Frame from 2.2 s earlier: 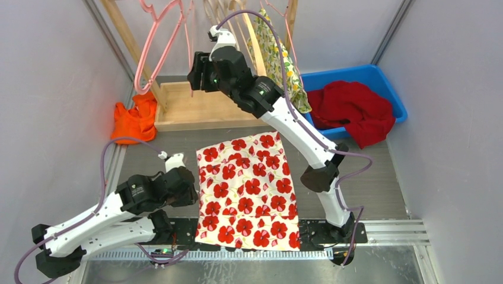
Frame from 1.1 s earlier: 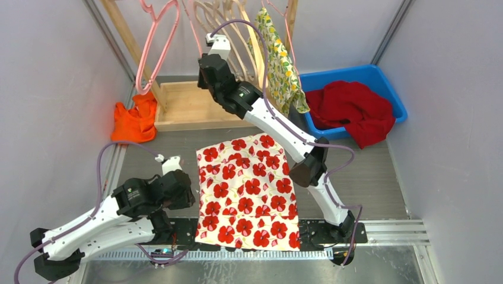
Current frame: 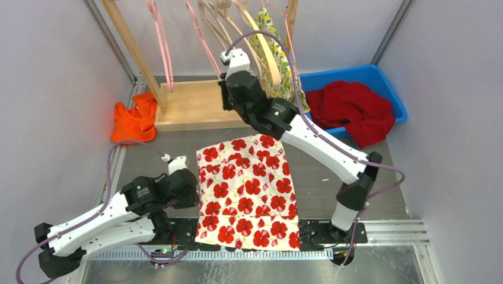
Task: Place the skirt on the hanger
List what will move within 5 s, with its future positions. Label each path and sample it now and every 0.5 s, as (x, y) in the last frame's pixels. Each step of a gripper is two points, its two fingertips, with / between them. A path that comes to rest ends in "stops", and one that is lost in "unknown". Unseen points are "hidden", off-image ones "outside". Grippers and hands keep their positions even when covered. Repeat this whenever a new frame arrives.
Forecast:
pink wire hanger: (206, 42) (235, 98) (233, 144) (232, 156) (230, 162) (230, 162) (231, 165) (233, 167) (234, 168) (234, 168) (237, 184)
robot's left gripper: (191, 200)/(198, 199) (195, 199)/(202, 198) (197, 191)/(205, 191) (202, 181)/(212, 180) (202, 168)/(213, 167) (196, 172)/(212, 160) (203, 175)/(213, 156) (204, 169)/(210, 148) (207, 167)/(215, 149) (217, 151)/(217, 150) (220, 153)/(220, 152)
robot's right gripper: (223, 91)/(225, 90) (260, 136)/(261, 135) (267, 169)/(268, 168) (265, 179)/(266, 178) (266, 185)/(267, 184) (263, 184)/(264, 184) (263, 187)/(264, 186) (265, 191)/(266, 190) (265, 193)/(266, 192) (265, 196)/(266, 195) (258, 188)/(264, 183)

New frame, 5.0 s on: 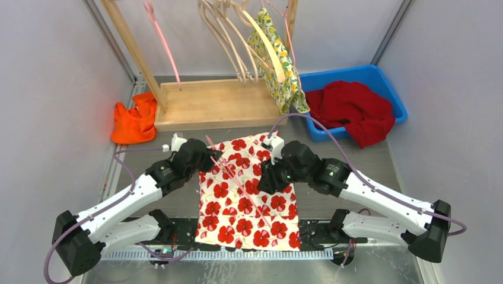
pink wire hanger: (237, 184) (237, 184) (237, 185) (236, 186) (235, 187) (233, 188) (233, 189) (235, 192) (240, 209) (232, 237) (227, 250)
robot's left gripper: (220, 153)/(220, 152) (220, 154)/(220, 153) (218, 154)/(218, 153) (219, 156)/(219, 155) (218, 155)/(219, 155) (221, 158)/(221, 158) (220, 158)/(221, 157) (216, 160)/(224, 151) (212, 154)/(221, 146) (209, 158)/(218, 151) (209, 158)/(217, 151)
robot's right gripper: (258, 188)/(264, 183) (236, 191)/(242, 184) (229, 173)/(236, 167) (227, 175)/(232, 169) (225, 181)/(231, 174) (219, 175)/(226, 168) (222, 173)/(226, 169) (232, 168)/(233, 167) (239, 191)/(240, 190) (225, 218)/(226, 217) (220, 228)/(221, 227)

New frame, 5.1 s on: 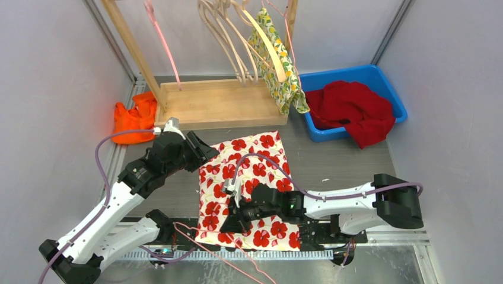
pink wire hanger: (226, 253) (227, 249) (233, 247) (239, 238) (244, 220) (246, 215) (248, 213) (251, 211) (253, 209) (253, 206) (253, 202)
robot's left gripper: (209, 158)/(217, 151) (210, 158)/(218, 152) (211, 158)/(220, 152) (211, 159)/(221, 153) (212, 160)/(221, 156) (216, 193)/(221, 193) (213, 213)/(217, 214) (229, 224)/(233, 225) (215, 220)/(218, 219) (207, 215)/(210, 214) (204, 215)/(212, 214)
robot's right gripper: (221, 229)/(221, 228) (226, 226)/(226, 225) (233, 223)/(234, 222) (238, 216)/(239, 215) (244, 202)/(245, 201) (245, 199)/(246, 198) (251, 193)/(252, 192) (249, 191)/(250, 190) (249, 191)/(250, 190) (248, 190)/(249, 189) (246, 188)/(247, 187)

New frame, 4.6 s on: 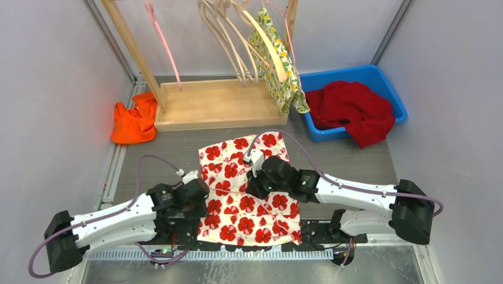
pink wire hanger: (253, 206) (253, 202) (254, 204) (249, 202) (243, 191) (241, 177) (247, 174) (257, 174) (254, 180) (253, 185) (255, 179)
robot's left gripper: (205, 214)/(208, 213) (201, 219)/(211, 218) (211, 219)/(212, 219) (202, 213)/(203, 213) (195, 212)/(196, 212) (195, 212)/(195, 212) (196, 194)/(201, 193) (189, 190)/(193, 189) (191, 191)/(195, 190) (193, 190)/(197, 189) (209, 169)/(214, 168)
robot's right gripper: (248, 190)/(248, 189) (246, 188)/(247, 187) (247, 190)/(248, 189) (248, 189)/(249, 188) (241, 180)/(242, 179) (240, 167)/(240, 166) (248, 167)/(248, 166) (251, 168)/(251, 166) (244, 177)/(244, 175) (246, 185)/(247, 184) (248, 174)/(249, 173)

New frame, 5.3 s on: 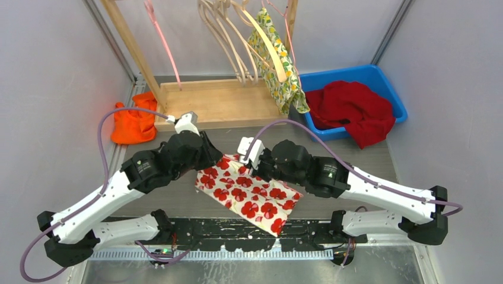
white skirt with red flowers: (248, 192) (251, 186) (251, 183) (253, 177) (257, 168) (269, 151) (286, 133) (292, 136) (284, 123) (267, 101) (256, 77)
pink wire hanger: (255, 170) (252, 167) (252, 165) (256, 158) (262, 149) (276, 132) (296, 116) (302, 119) (294, 101) (278, 76) (265, 53)
robot's left gripper: (216, 155)/(221, 154) (218, 149)/(233, 143) (221, 155)/(233, 144) (228, 148)/(231, 144) (229, 147)/(236, 135) (224, 125)/(237, 113) (218, 130)/(232, 119) (208, 137)/(222, 127) (196, 156)/(210, 147) (186, 161)/(198, 152) (183, 164)/(195, 155)
robot's right gripper: (245, 163)/(246, 161) (236, 154)/(236, 153) (235, 151)/(236, 149) (237, 151)/(238, 150) (245, 145)/(246, 144) (281, 114)/(282, 113) (295, 106)/(297, 105) (303, 104)/(305, 103) (301, 85)/(303, 85) (281, 53)/(283, 52) (268, 36)/(270, 36)

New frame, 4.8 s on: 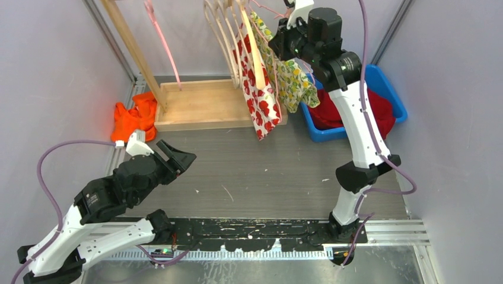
white skirt with red flowers: (257, 86) (253, 58) (247, 49) (244, 46) (245, 46) (248, 52) (263, 71) (270, 80) (270, 80) (270, 81) (275, 84)
pink wire hanger: (267, 60) (262, 38) (254, 29) (251, 26) (251, 25) (254, 30) (267, 45) (274, 53) (274, 55) (275, 56) (278, 57)
green and yellow lemon-print garment: (286, 67) (283, 67) (278, 67) (276, 67) (279, 67) (282, 66) stops
robot's left gripper: (183, 164)/(195, 155) (183, 166)/(195, 157) (178, 167)/(190, 158) (175, 169)/(187, 159) (175, 168)/(186, 159) (175, 168)/(187, 159) (181, 171)/(193, 162) (204, 164)/(217, 157) (211, 163)/(224, 156) (213, 164)/(225, 158) (215, 164)/(227, 158)
robot's right gripper: (270, 43)/(272, 42) (268, 19)/(270, 19) (258, 9)/(259, 9) outside outside (253, 7)/(259, 6) (261, 29)/(273, 26) (269, 61)/(279, 58) (274, 75)/(278, 74) (285, 74)/(289, 73) (290, 75)/(291, 75)

